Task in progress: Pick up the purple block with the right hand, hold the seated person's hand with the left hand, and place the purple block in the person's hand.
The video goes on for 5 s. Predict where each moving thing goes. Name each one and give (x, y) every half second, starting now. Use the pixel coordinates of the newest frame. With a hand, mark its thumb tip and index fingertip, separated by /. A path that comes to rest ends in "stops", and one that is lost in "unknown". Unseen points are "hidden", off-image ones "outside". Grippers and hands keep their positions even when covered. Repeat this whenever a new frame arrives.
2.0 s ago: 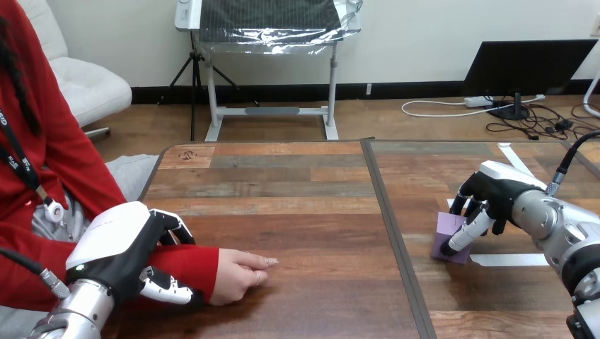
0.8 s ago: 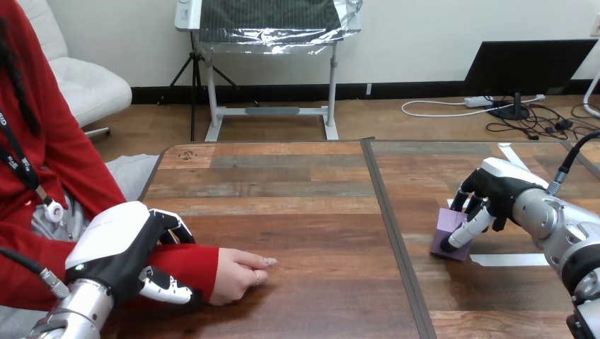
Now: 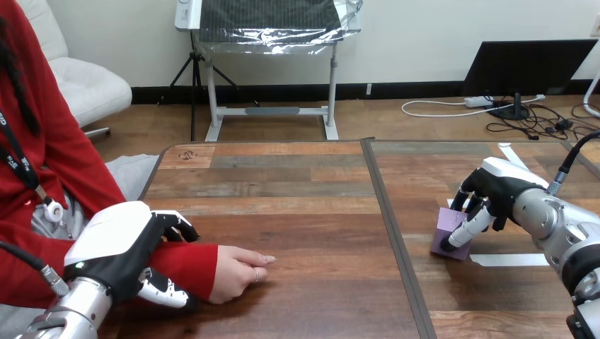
left robot hand: (195, 303)/(198, 239) (195, 315)/(199, 246) (193, 322)/(199, 250) (191, 326)/(196, 252) (193, 325)/(195, 254) (194, 321)/(194, 254) (196, 316)/(192, 253) (198, 311)/(190, 253) (201, 298)/(189, 243) (200, 288)/(186, 234) (202, 281)/(186, 226)
human hand: (275, 259)/(262, 275) (279, 263)/(263, 277) (280, 272)/(262, 282) (280, 270)/(262, 281) (281, 267)/(264, 278) (280, 264)/(265, 277) (279, 262)/(266, 276) (278, 259)/(268, 274) (280, 247)/(278, 261) (278, 239)/(284, 256) (279, 229)/(293, 254)

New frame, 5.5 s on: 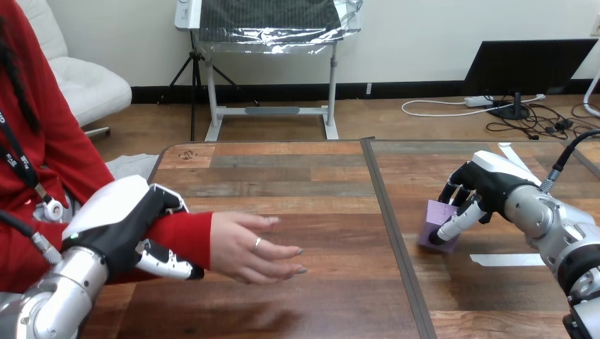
purple block: (440, 227) (436, 225) (430, 223) (420, 216) (405, 208) (391, 196) (380, 183) (366, 169) (349, 155) (335, 145) (326, 146)
left robot hand: (203, 273)/(186, 219) (207, 255)/(188, 200) (210, 235)/(190, 181) (216, 215)/(195, 160) (227, 199)/(204, 144) (239, 193)/(219, 139) (250, 197)/(232, 143) (258, 200)/(240, 147) (265, 202)/(247, 150) (265, 205)/(249, 154) (266, 204)/(253, 153)
right robot hand: (431, 240)/(441, 205) (427, 238)/(436, 204) (422, 235)/(431, 201) (412, 231)/(421, 195) (397, 223)/(405, 186) (385, 212)/(392, 174) (374, 201)/(381, 162) (364, 187)/(366, 147) (344, 174)/(348, 132) (331, 166)/(332, 121) (322, 168)/(323, 122)
human hand: (279, 220)/(302, 251) (280, 201)/(308, 234) (282, 182)/(314, 217) (287, 163)/(321, 197) (296, 147)/(331, 180) (309, 144)/(344, 178) (322, 146)/(357, 185) (331, 144)/(366, 191) (336, 140)/(372, 192) (330, 124)/(372, 194) (325, 126)/(368, 198)

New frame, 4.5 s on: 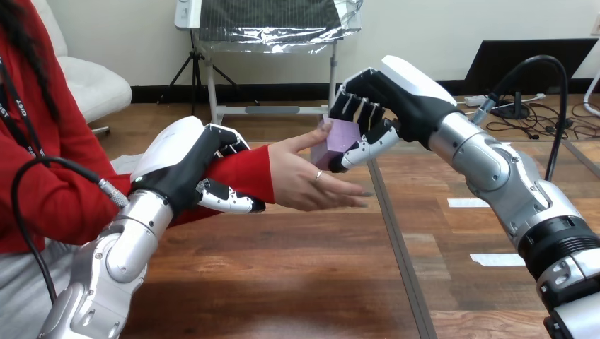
purple block: (335, 145) (326, 146) (317, 152) (314, 156) (314, 156) (313, 156) (311, 156) (309, 157) (306, 157) (300, 195) (283, 238)
left robot hand: (265, 205)/(249, 154) (266, 204)/(253, 153) (268, 202)/(256, 153) (268, 202)/(257, 153) (268, 202)/(257, 152) (268, 201)/(257, 152) (269, 205)/(256, 151) (272, 212)/(253, 150) (274, 218)/(251, 149) (273, 225)/(248, 177) (262, 238)/(234, 186)
right robot hand: (331, 166)/(332, 121) (322, 168)/(323, 122) (313, 175)/(313, 128) (310, 178)/(307, 133) (310, 177)/(307, 133) (309, 177)/(307, 132) (307, 174)/(305, 131) (302, 169)/(304, 130) (297, 164)/(302, 129) (306, 143)/(303, 132) (324, 140)/(311, 140)
human hand: (330, 124)/(372, 194) (325, 126)/(368, 198) (326, 133)/(365, 205) (329, 143)/(362, 211) (329, 143)/(360, 214) (328, 144)/(358, 217) (324, 142)/(354, 215) (317, 138)/(349, 211) (310, 135)/(343, 206) (307, 171)/(346, 232) (294, 218)/(315, 248)

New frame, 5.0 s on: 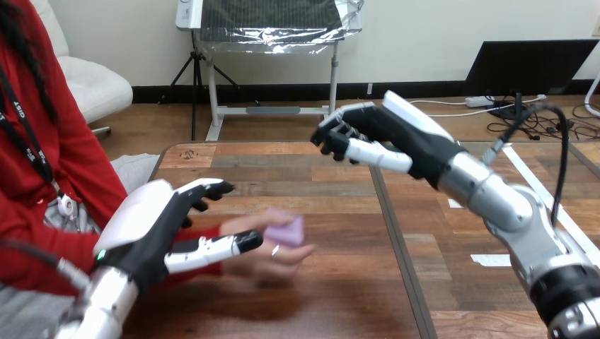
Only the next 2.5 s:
purple block: (283, 238) (250, 247) (237, 245) stops
left robot hand: (262, 238)/(234, 186) (245, 233)/(218, 192) (221, 239)/(218, 205) (199, 258)/(214, 235) (171, 280)/(203, 248) (164, 268)/(199, 232)
right robot hand: (324, 140)/(311, 140) (344, 158)/(321, 155) (367, 187)/(331, 169) (382, 230)/(348, 199) (412, 270)/(355, 235) (423, 260)/(363, 219)
human hand: (294, 218)/(315, 248) (256, 233)/(279, 251) (237, 230)/(265, 245) (241, 230)/(265, 245) stops

